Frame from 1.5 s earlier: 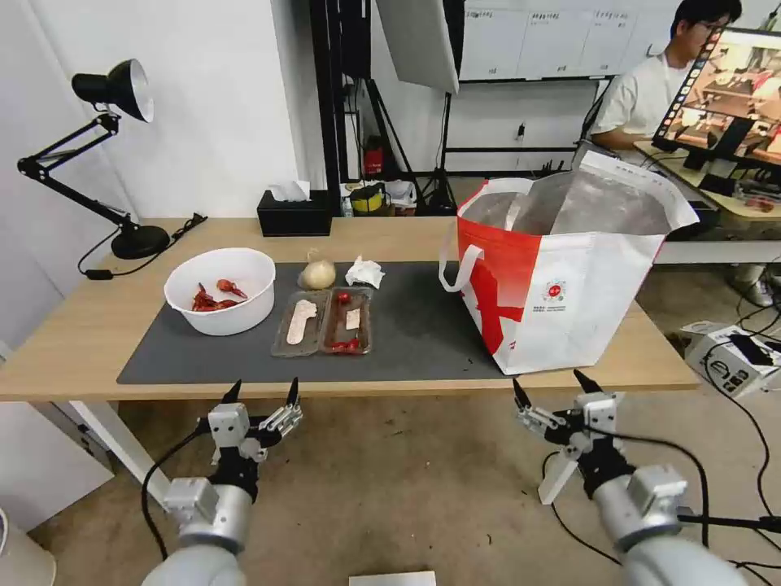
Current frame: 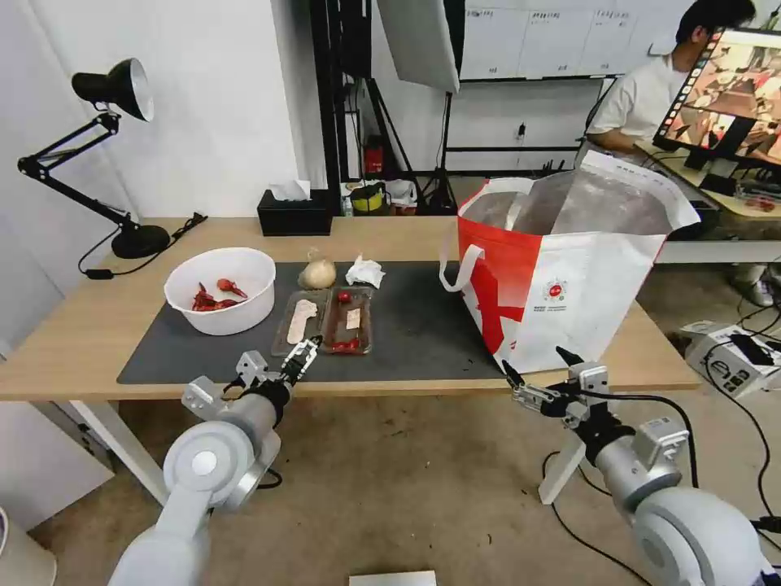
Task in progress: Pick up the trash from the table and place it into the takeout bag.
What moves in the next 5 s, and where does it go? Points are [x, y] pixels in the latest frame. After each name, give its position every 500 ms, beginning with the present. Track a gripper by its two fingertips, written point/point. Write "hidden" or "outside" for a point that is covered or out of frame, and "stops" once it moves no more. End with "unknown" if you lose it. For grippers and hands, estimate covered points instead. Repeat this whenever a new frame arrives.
clear plastic clamshell food box: [323, 321] [324, 321] [328, 316] [335, 312] [348, 318] stops
robot's left gripper: [298, 375]/[322, 337] [303, 365]/[325, 327] [304, 356]/[323, 318] [309, 337]/[325, 297] [332, 326]/[352, 289] [340, 290]/[378, 292] [359, 314]/[373, 325] [351, 325]/[351, 326] [351, 328]/[351, 328] stops
robot's right gripper: [560, 351]/[505, 364] [559, 355]/[504, 367] [560, 358]/[506, 370] [559, 361]/[505, 374] [564, 362]/[509, 375] [556, 357]/[504, 364] [541, 352]/[494, 352] [491, 347]/[453, 340] [451, 320]/[421, 301] [416, 314]/[382, 295] [388, 313]/[352, 296]

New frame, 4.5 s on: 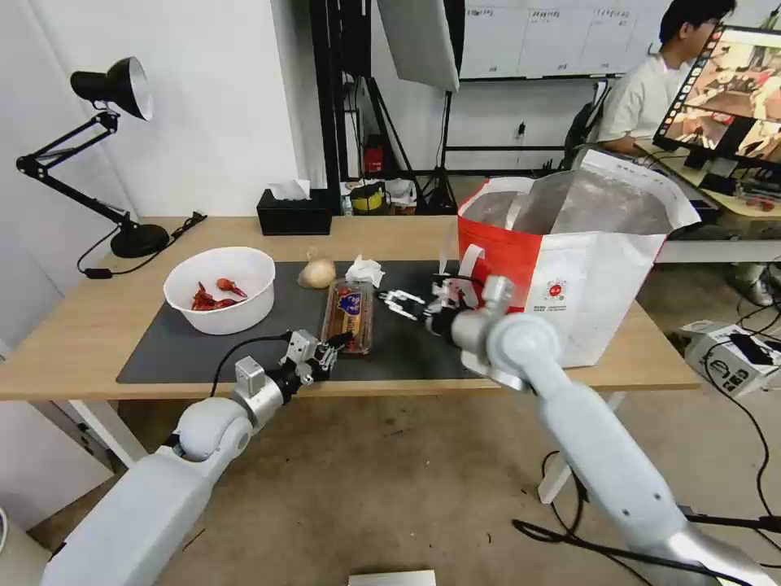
clear plastic clamshell food box: [348, 316] [347, 317] [347, 317] [347, 317] [347, 317] [346, 317] [356, 285] [370, 244] [471, 171] [561, 178] [561, 197]
robot's left gripper: [351, 333]/[351, 334] [348, 331]/[348, 331] [346, 330]/[347, 331] [346, 331]/[346, 331] [344, 328]/[344, 328] [338, 326]/[338, 326] [315, 326]/[315, 327] [299, 329]/[299, 329] [276, 327]/[293, 333] [272, 323]/[312, 337] [266, 322]/[311, 338]
robot's right gripper: [416, 314]/[382, 295] [388, 313]/[352, 296] [376, 316]/[340, 298] [365, 321]/[328, 305] [362, 321]/[333, 307] [356, 323]/[347, 319] [358, 314]/[358, 314] [377, 236]/[376, 235] [474, 152]/[473, 152] [582, 181]/[582, 181] [573, 205]/[564, 197]

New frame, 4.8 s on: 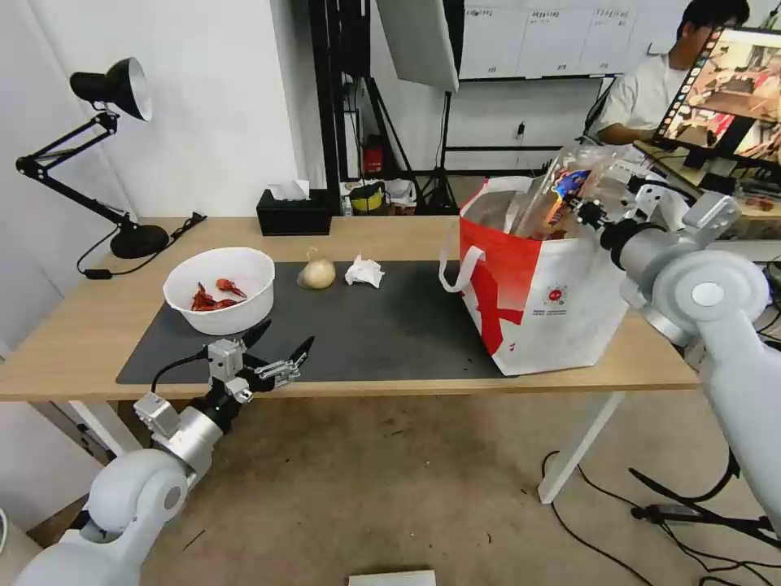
robot's left gripper: [268, 323]/[313, 339] [265, 320]/[310, 336] [250, 315]/[298, 329] [226, 323]/[276, 335] [208, 355]/[259, 365] [204, 377]/[254, 385] [202, 369]/[254, 379] [193, 367]/[246, 375] stops
robot's right gripper: [570, 200]/[568, 198] [580, 215]/[559, 196] [569, 178]/[530, 154] [486, 238]/[436, 258] [502, 338]/[452, 355] [500, 362]/[451, 376] [452, 341]/[407, 359] [377, 275]/[332, 290] [369, 248]/[325, 257] [387, 254]/[347, 260] [388, 272]/[348, 275]

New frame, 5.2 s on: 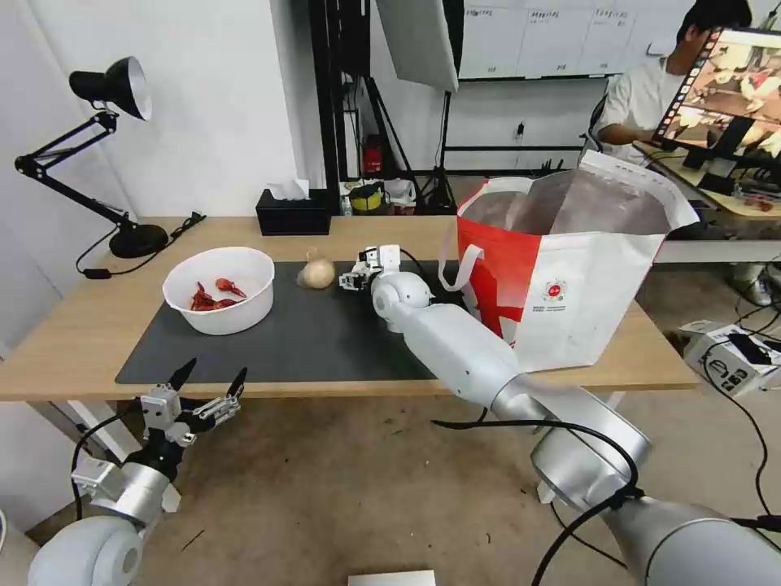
crumpled white tissue: [364, 272] [363, 270] [360, 268] [354, 256] [372, 236] [474, 166] [533, 162] [546, 171] hidden hidden hidden
robot's left gripper: [193, 362]/[246, 370] [191, 362]/[245, 370] [189, 363]/[243, 372] [188, 363]/[243, 372] [184, 364]/[239, 372] [198, 364]/[252, 373] [209, 363]/[262, 373] [211, 363]/[264, 374] [212, 364]/[264, 374] [198, 359]/[253, 369] [193, 361]/[248, 370]
robot's right gripper: [384, 272]/[345, 275] [375, 277]/[352, 277] [363, 276]/[362, 276] [362, 267]/[362, 267] [374, 252]/[374, 252] [473, 180]/[472, 179] [545, 176]/[544, 176] [567, 185]/[535, 181] [586, 188]/[530, 181] [506, 180]/[456, 179] [476, 278]/[429, 296]

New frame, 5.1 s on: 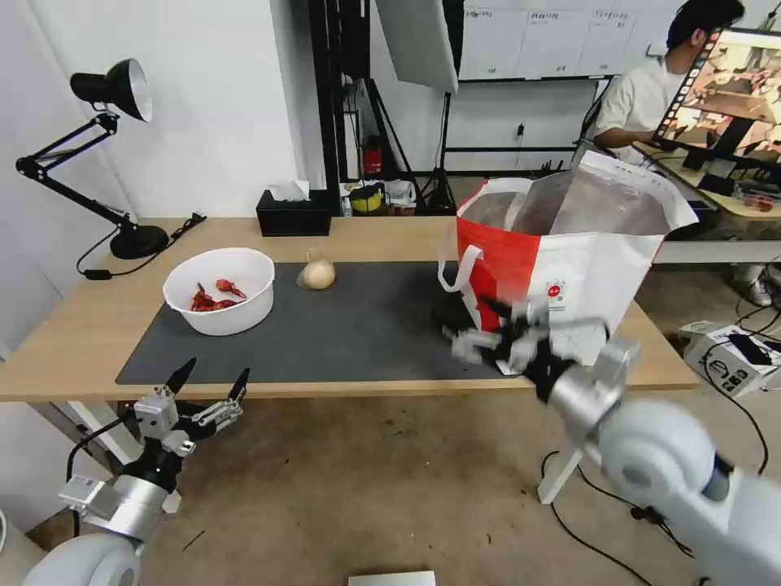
robot's left gripper: [193, 362]/[248, 371] [199, 371]/[253, 383] [206, 381]/[259, 394] [208, 383]/[260, 396] [205, 382]/[257, 394] [203, 383]/[255, 394] [198, 386]/[250, 397] [209, 385]/[260, 396] [212, 391]/[264, 402] stops
robot's right gripper: [480, 294]/[433, 313] [495, 364]/[448, 379] [498, 372]/[450, 385] [491, 364]/[444, 376] [423, 303]/[380, 314] [372, 268]/[330, 278] [339, 240]/[298, 248] [344, 236]/[306, 249] [342, 260]/[307, 276] [344, 261]/[310, 278] [337, 270]/[317, 280]

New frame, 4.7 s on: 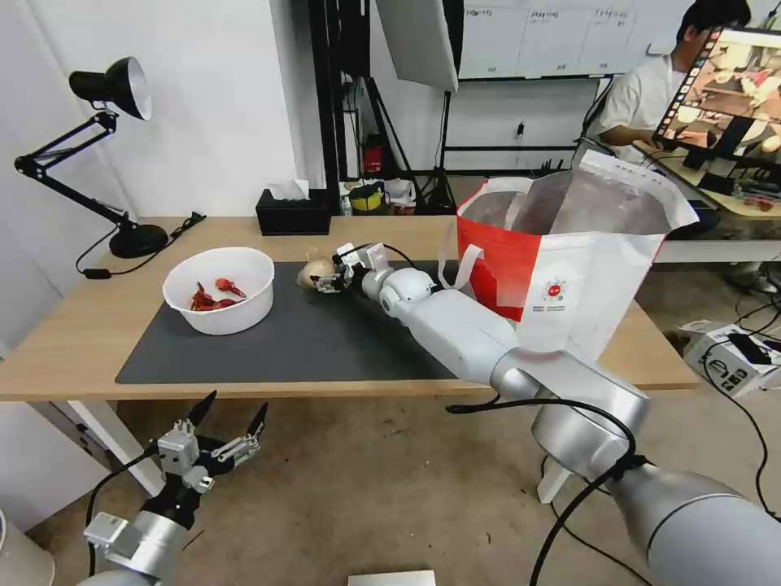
round bun in plastic wrap: [317, 272] [314, 272] [314, 272] [305, 253] [320, 233] [386, 212] [458, 186] [530, 160] hidden hidden hidden
robot's left gripper: [213, 395]/[267, 406] [210, 398]/[265, 408] [208, 398]/[263, 408] [196, 385]/[249, 395] [186, 384]/[240, 393] [186, 385]/[240, 395] [198, 387]/[252, 399] [209, 386]/[262, 398] [213, 385]/[265, 397] [213, 383]/[266, 395] [206, 381]/[259, 393]
robot's right gripper: [342, 262]/[312, 278] [331, 277]/[319, 283] [326, 284]/[325, 284] [315, 261]/[315, 261] [330, 242]/[330, 242] [372, 259]/[372, 259] [453, 212]/[453, 212] [536, 184]/[535, 184] [563, 193]/[543, 191] [578, 200]/[527, 195] [509, 220]/[457, 230]

